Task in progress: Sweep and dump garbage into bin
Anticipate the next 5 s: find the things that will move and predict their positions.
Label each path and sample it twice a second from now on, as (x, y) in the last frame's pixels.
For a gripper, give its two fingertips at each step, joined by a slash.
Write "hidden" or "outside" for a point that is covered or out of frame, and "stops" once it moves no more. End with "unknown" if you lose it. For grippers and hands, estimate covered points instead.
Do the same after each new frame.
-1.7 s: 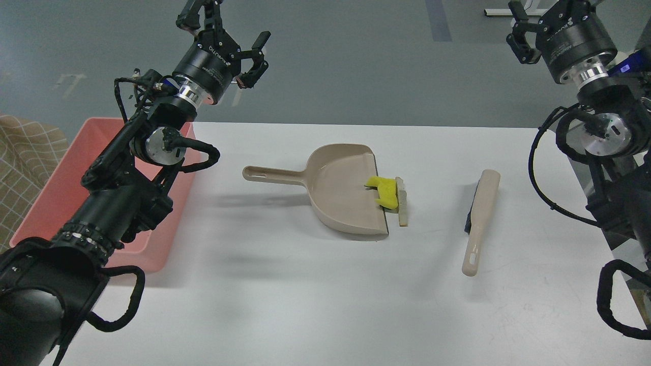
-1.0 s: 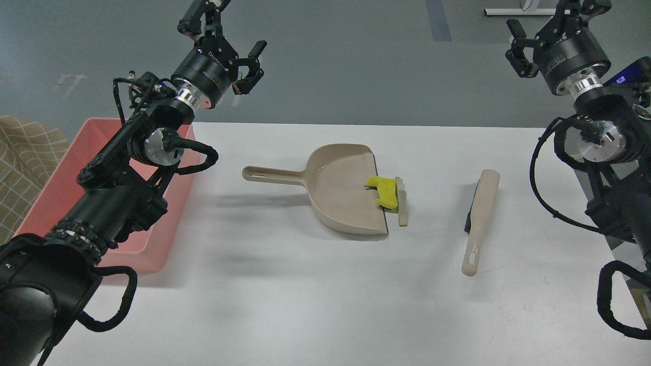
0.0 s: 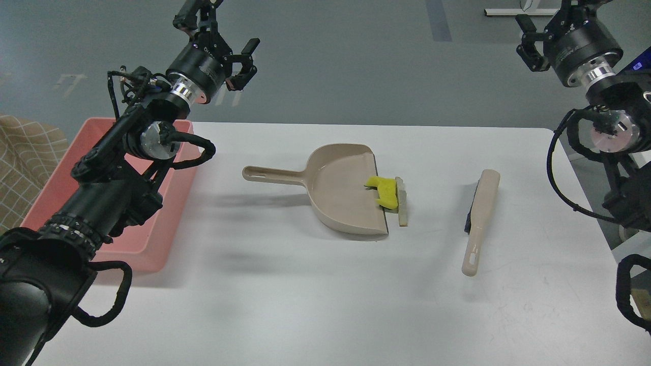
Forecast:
robot's left gripper: outside/(255, 37) outside/(256, 38) outside/(257, 37) (249, 6)/(262, 52) (275, 117)/(259, 136) (264, 160)/(248, 179) (259, 172)/(244, 193) (257, 173)/(243, 196) (259, 158)/(246, 182) (272, 154)/(260, 176) (269, 158)/(261, 175)
robot's right gripper: outside/(521, 12) outside/(509, 16) outside/(507, 16) outside/(508, 17) outside/(508, 24) outside/(517, 34) outside/(522, 30) stops

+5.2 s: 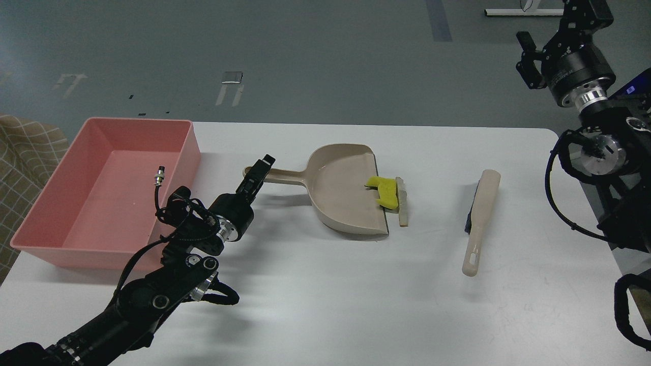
beige hand brush: (481, 216) (481, 216) (481, 216) (481, 216) (481, 216) (481, 216) (481, 216) (481, 216) (481, 216) (478, 216) (467, 214)
robot's left gripper: (270, 161)/(264, 172) (269, 166)/(269, 166) (268, 164)/(268, 164) (271, 161)/(271, 161) (273, 156)/(273, 156) stops
robot's right gripper: outside/(523, 30) outside/(522, 28) (525, 16)/(509, 61) (549, 139)/(573, 165) (517, 213)/(552, 228) (471, 233)/(509, 244) (463, 242)/(502, 251) (459, 247)/(488, 253) (461, 249)/(486, 254) (464, 250)/(481, 254) (479, 254)/(479, 254)

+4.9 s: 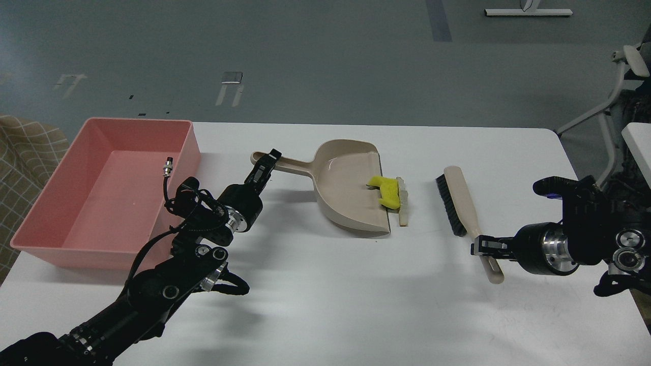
beige dustpan: (341, 182) (341, 182) (341, 182) (341, 182) (339, 182) (334, 156) (273, 112) (169, 110) (61, 140) (39, 147) (36, 141)
beige hand brush: (465, 216) (476, 209) (447, 216) (398, 209) (388, 177) (489, 174) (525, 181) (518, 184) (517, 187) stops
yellow-green sponge: (387, 191) (387, 191) (387, 191) (359, 193) (334, 192) (319, 166) (253, 123) (151, 125) (51, 157) (45, 171) (86, 202)
triangular bread slice: (403, 201) (403, 201) (403, 201) (374, 196) (353, 198) (343, 171) (282, 126) (187, 123) (93, 153) (76, 167) (101, 184)
robot's left gripper: (275, 156)/(275, 156) (276, 156)/(276, 156) (276, 156)/(276, 156) (277, 157)/(277, 157) (275, 158)/(275, 158) (266, 149)/(266, 149) (178, 85)/(178, 85) (45, 79)/(45, 79) outside outside outside
robot's right gripper: (477, 253)/(478, 253) (486, 245)/(486, 245) (466, 253)/(466, 253) (409, 249)/(409, 249) (393, 221)/(393, 221) (519, 201)/(519, 201) (534, 220)/(534, 220) (521, 222)/(521, 222) stops

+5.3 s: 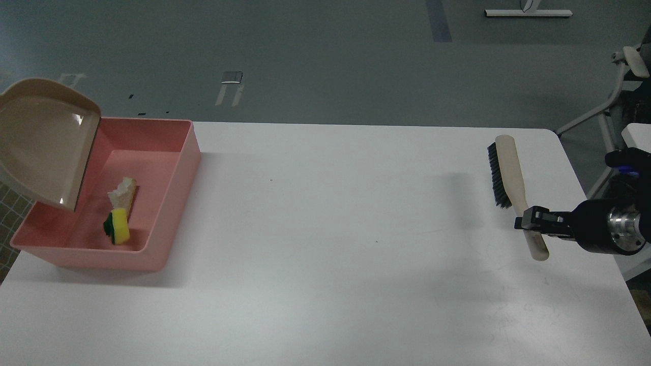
beige dustpan: (35, 136) (76, 47) (206, 49) (334, 115) (371, 173) (359, 195) (361, 197) (357, 202) stops
beige hand brush: (513, 189) (511, 190) (506, 193) (506, 197) (506, 198) (504, 199) (505, 201) (497, 209) (499, 217) (498, 225) (497, 228)
yellow-green sponge: (117, 226) (139, 234) stops
robot's left gripper: outside outside (106, 3)/(106, 3) (263, 87)/(263, 87) (299, 133)/(299, 133) (298, 148)/(298, 148) (301, 146)/(287, 167) (287, 170)/(274, 191) (277, 176)/(267, 198) (269, 175)/(260, 196) (249, 171)/(245, 194)
robot's right gripper: (521, 227)/(521, 227) (519, 227)/(519, 227) (514, 232)/(514, 232) (515, 234)/(515, 234) (515, 237)/(515, 237) (512, 237)/(512, 237) (513, 239)/(513, 239) (505, 246)/(505, 246) (505, 253)/(510, 255) (499, 253)/(534, 266) (548, 209)/(586, 231)

